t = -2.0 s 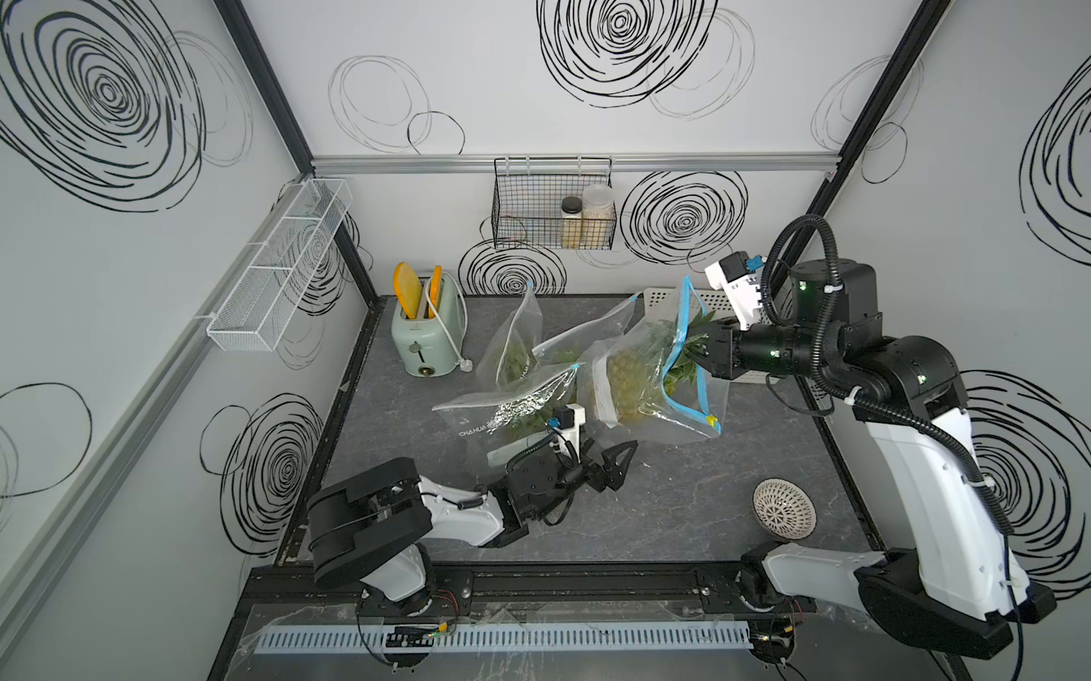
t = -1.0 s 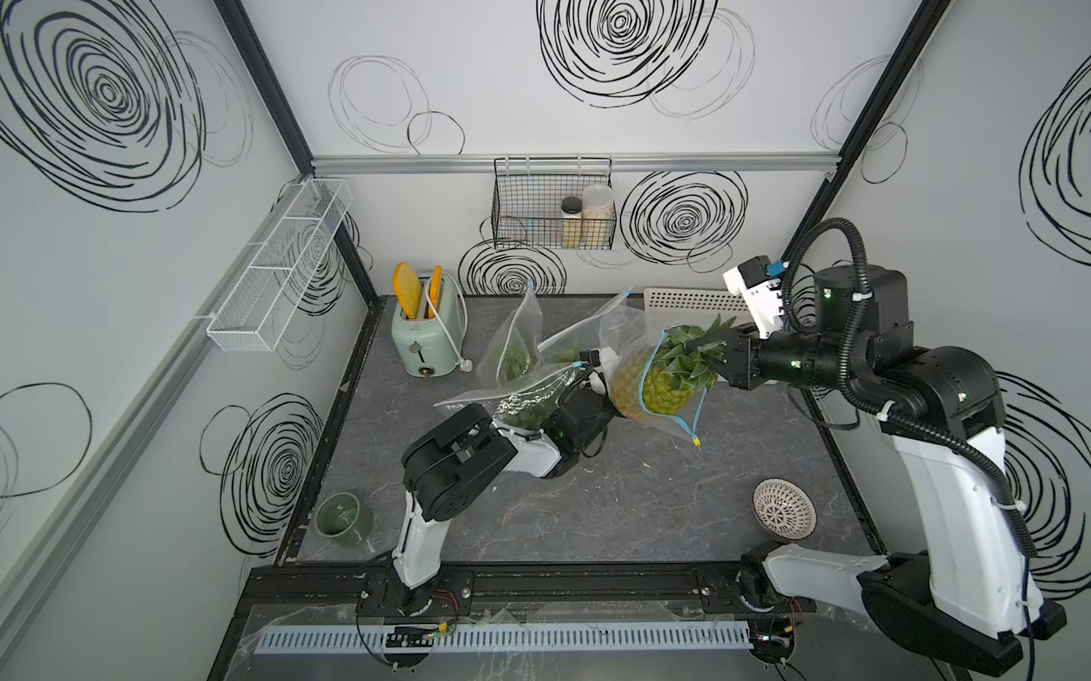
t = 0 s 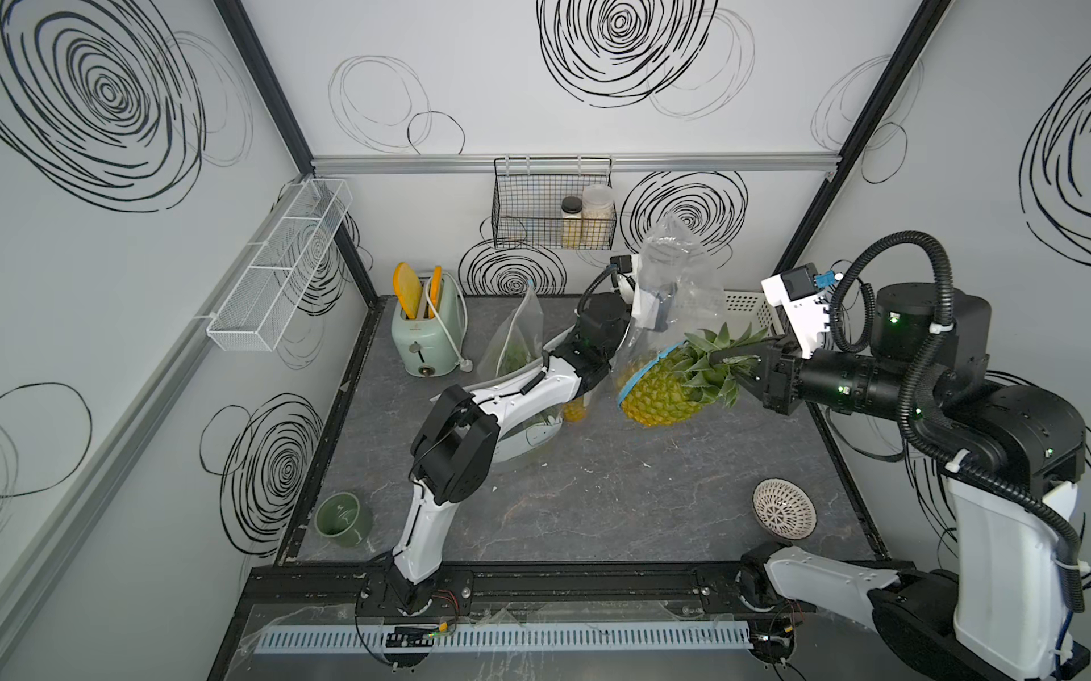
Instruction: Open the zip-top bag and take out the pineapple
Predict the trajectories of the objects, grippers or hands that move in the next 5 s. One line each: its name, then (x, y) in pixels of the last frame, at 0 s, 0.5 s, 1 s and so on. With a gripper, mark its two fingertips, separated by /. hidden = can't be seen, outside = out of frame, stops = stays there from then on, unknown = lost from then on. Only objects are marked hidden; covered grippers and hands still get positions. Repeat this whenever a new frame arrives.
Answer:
pineapple: (682, 381) (682, 378) (697, 391) (694, 373) (718, 323) (701, 308) (687, 307) (675, 306) stops
zip-top bag with blue zipper: (665, 310) (655, 281) (594, 249) (460, 191) (435, 289) (406, 332) (408, 364) (409, 392) (413, 403) stops
robot's left gripper: (675, 287)/(676, 287) (648, 252)/(648, 252) (616, 215)/(616, 215) (436, 154)/(437, 153) (369, 275)/(370, 274) (317, 338)/(318, 338) (320, 390)/(320, 390) (322, 419)/(322, 419) (328, 438)/(329, 438) (328, 432)/(328, 432) (335, 418)/(370, 405)
robot's right gripper: (712, 357)/(716, 355) (717, 351)/(721, 349) (726, 365)/(731, 363) (710, 342)/(715, 341) (733, 290)/(739, 290) (717, 274)/(722, 274) (697, 269)/(701, 270) (686, 274)/(690, 275) (676, 267)/(693, 269) (681, 244)/(702, 244) (665, 250)/(688, 248)

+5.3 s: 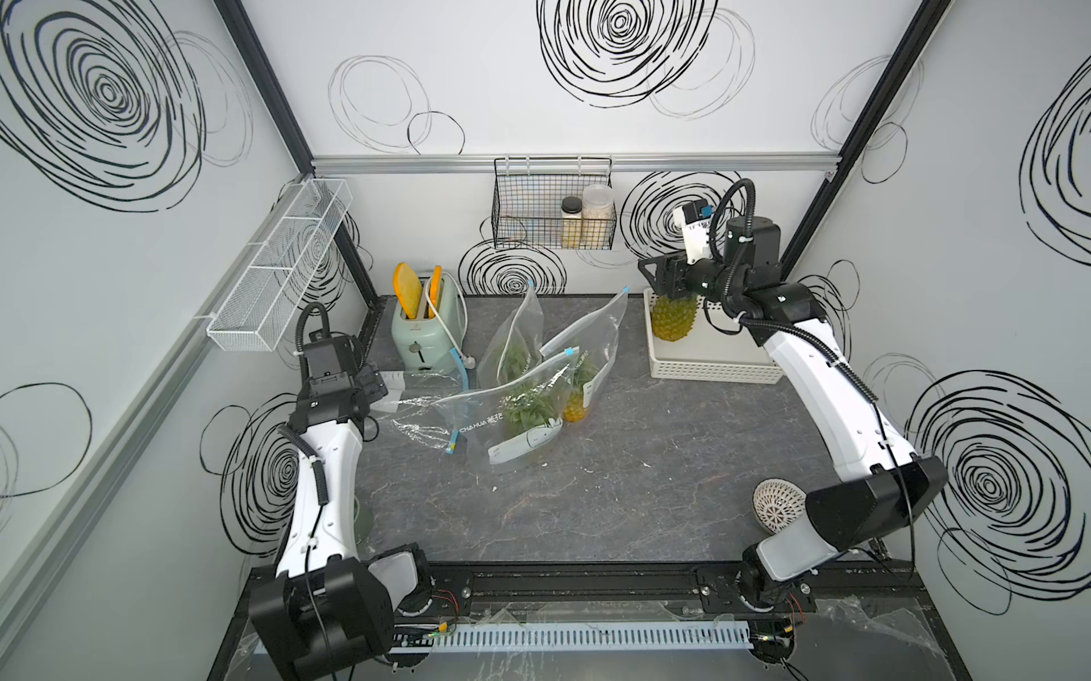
zip-top bag with white zipper: (515, 409) (515, 409) (515, 409) (521, 416) (528, 423) (537, 432) (547, 444) (555, 453) stops
pineapple: (530, 412) (530, 412) (530, 412) (536, 418) (541, 425) (552, 437) (567, 453) (578, 466) stops
robot's left gripper: (328, 395)/(368, 379) (489, 331)/(530, 347) (535, 356)/(565, 379) (532, 370)/(546, 381) (545, 388)/(545, 389) (567, 405)/(567, 406) (574, 409)/(574, 410) (573, 408)/(574, 409) (576, 396)/(586, 413) (606, 400)/(616, 421) (612, 396)/(618, 409)
robot's right gripper: (643, 263)/(668, 257) (641, 326)/(663, 318) (642, 344)/(662, 335) (639, 350)/(658, 342) (636, 362)/(647, 352) (635, 380)/(639, 364) (623, 399)/(625, 383) (619, 396)/(619, 393) stops

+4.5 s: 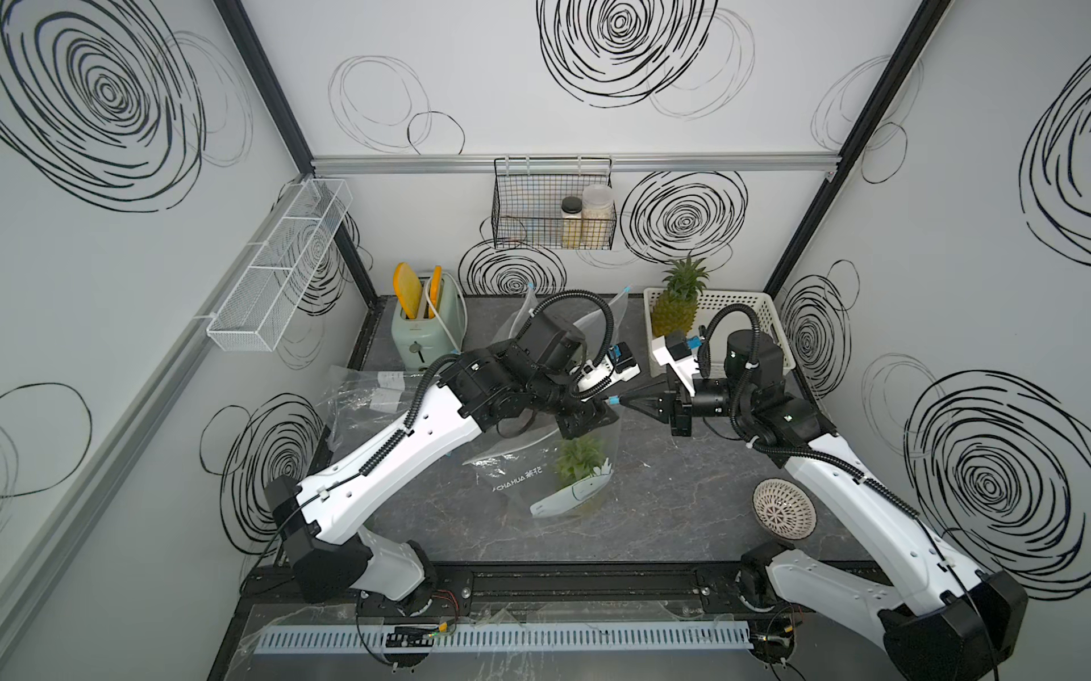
zip-top bag with white zipper: (554, 458) (555, 459) (558, 460) (554, 446) (545, 437) (544, 434) (548, 431) (552, 429) (554, 427) (576, 417) (591, 416)
pineapple: (581, 468) (582, 468) (583, 467) (584, 448) (576, 438) (573, 438) (577, 437) (580, 436) (582, 437) (595, 429) (606, 426)
robot's left gripper: (606, 400)/(616, 421) (612, 396)/(618, 409) (615, 396)/(617, 400) (604, 382)/(606, 385) (558, 387)/(560, 390) (585, 393)/(587, 396) (588, 392)/(590, 395) (589, 391)/(590, 395) (589, 387)/(591, 391) (578, 375)/(580, 378) (537, 391)/(539, 394)
robot's right gripper: (620, 400)/(620, 399) (620, 399)/(620, 398) (622, 394)/(622, 393) (643, 375)/(643, 374) (665, 357)/(667, 355) (612, 392)/(613, 374) (601, 387)/(601, 380) (598, 387)/(598, 380) (602, 381)/(602, 380) (634, 362)/(635, 362) (652, 356)/(652, 355)

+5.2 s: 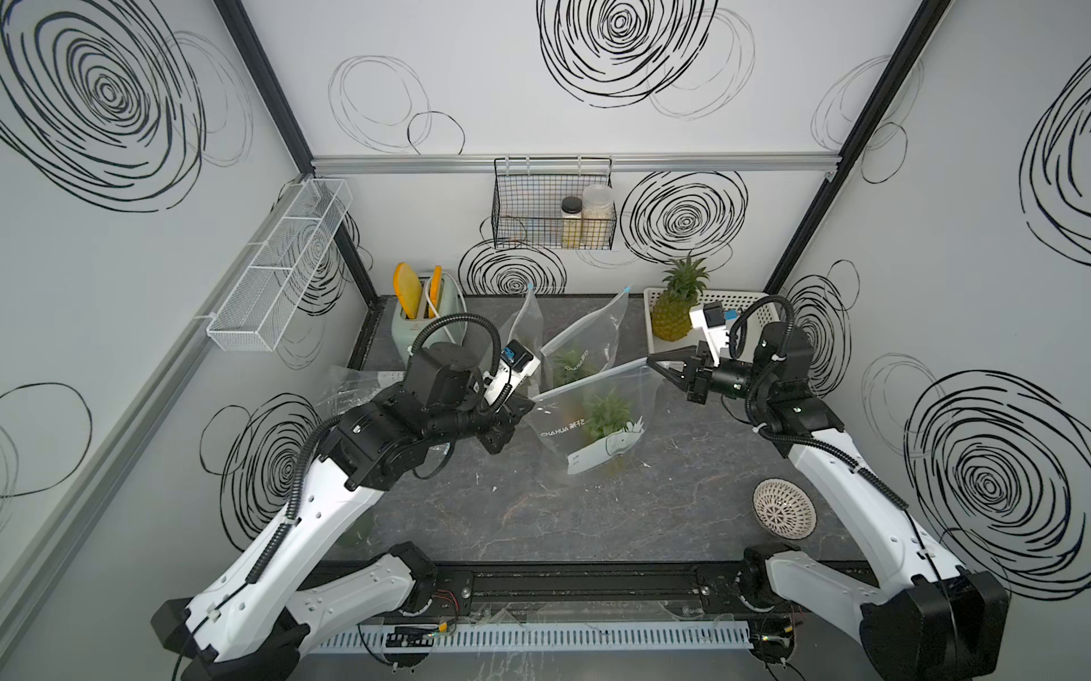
zip-top bag with white zipper: (592, 419) (602, 426) (605, 426) (612, 435) (616, 439) (618, 434) (618, 429) (616, 426) (620, 435) (625, 424) (623, 423)
robot's left gripper: (527, 402)/(529, 404) (513, 410)/(526, 422) (546, 358)/(547, 359) (588, 441)/(588, 441) (613, 452)/(614, 452) (580, 417)/(598, 432) (584, 417)/(604, 432) (600, 415)/(617, 426) (610, 419)/(611, 420) (597, 418)/(598, 419) (575, 422)/(576, 422)
robot's right gripper: (650, 357)/(651, 357) (649, 357)/(655, 349) (673, 343)/(677, 339) (655, 446)/(656, 446) (634, 433)/(635, 433) (651, 399)/(670, 400) (642, 408)/(656, 406) (619, 413)/(631, 414) (623, 408)/(624, 408) (653, 404)/(653, 404) (667, 407)/(669, 407)

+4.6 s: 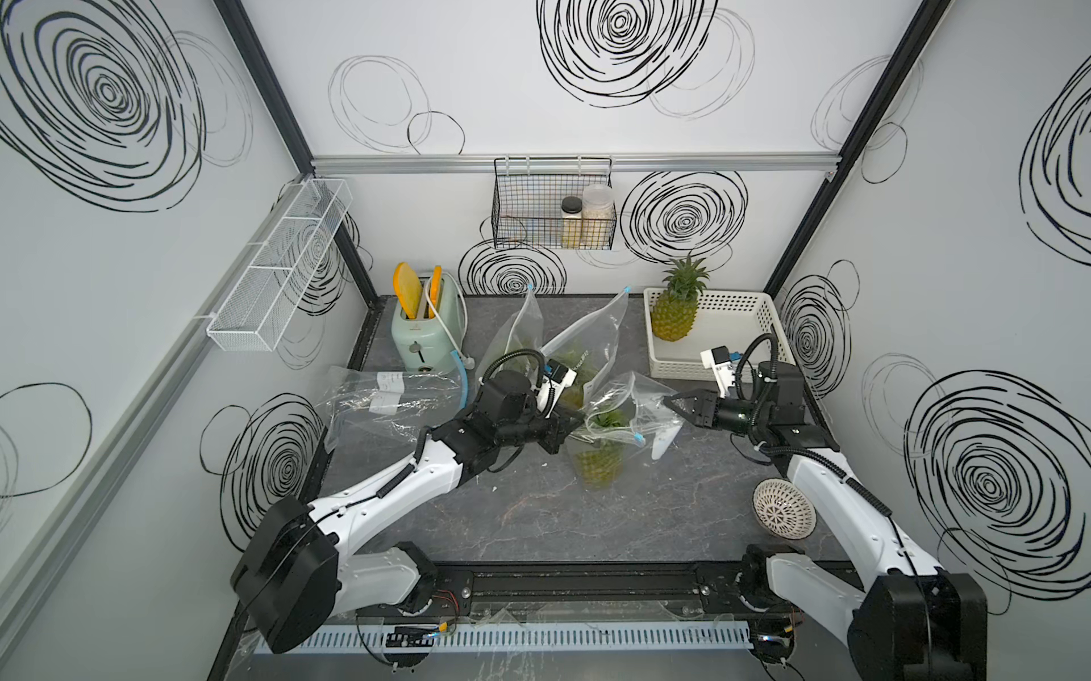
robot's left gripper: (583, 418)/(584, 418) (576, 421)/(576, 421) (588, 424)/(589, 424) (589, 424)/(589, 424) (589, 424)/(590, 424) (591, 424)/(591, 425) (587, 422)/(599, 433) (577, 422)/(591, 437) (545, 424)/(560, 436) (537, 421)/(552, 432) (536, 420)/(551, 431)
robot's right gripper: (665, 400)/(665, 400) (664, 405)/(669, 406) (627, 394)/(636, 387) (615, 415)/(627, 410) (618, 418)/(629, 413) (615, 425)/(628, 417) (600, 425)/(616, 415) (591, 418)/(610, 407) (587, 423)/(608, 413) (584, 426)/(606, 417) (586, 436)/(608, 426)

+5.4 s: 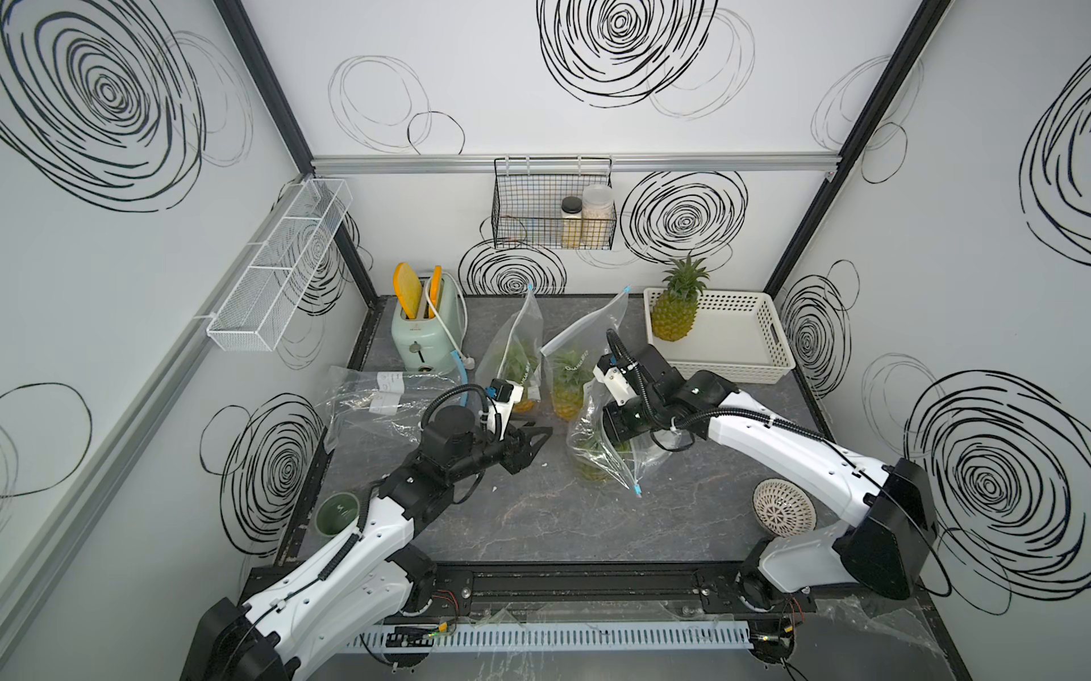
zip-top bag with white zipper: (615, 436) (626, 422) (637, 408) (636, 405) (632, 406) (611, 408) (566, 405) (559, 400) (552, 388) (539, 386) (532, 386)
pineapple: (600, 448) (609, 430) (619, 412) (615, 412) (609, 414) (604, 418) (605, 436) (610, 441) (605, 432) (610, 443) (612, 455)
robot's left gripper: (536, 420)/(551, 431) (561, 466)/(576, 478) (573, 480)/(590, 490) (593, 465)/(607, 471) (605, 459)/(605, 459) (547, 424)/(547, 425) (502, 397)/(503, 397) (483, 389)/(484, 389) (466, 372)/(467, 372) (450, 365)/(450, 365) (441, 349)/(442, 349)
robot's right gripper: (601, 427)/(605, 426) (627, 401)/(631, 400) (634, 379)/(638, 377) (629, 377)/(633, 376) (628, 381)/(632, 379) (625, 385)/(628, 383) (628, 395)/(631, 392) (636, 402)/(638, 399) (638, 396)/(639, 393) (639, 402)/(641, 399) (635, 414)/(636, 411)

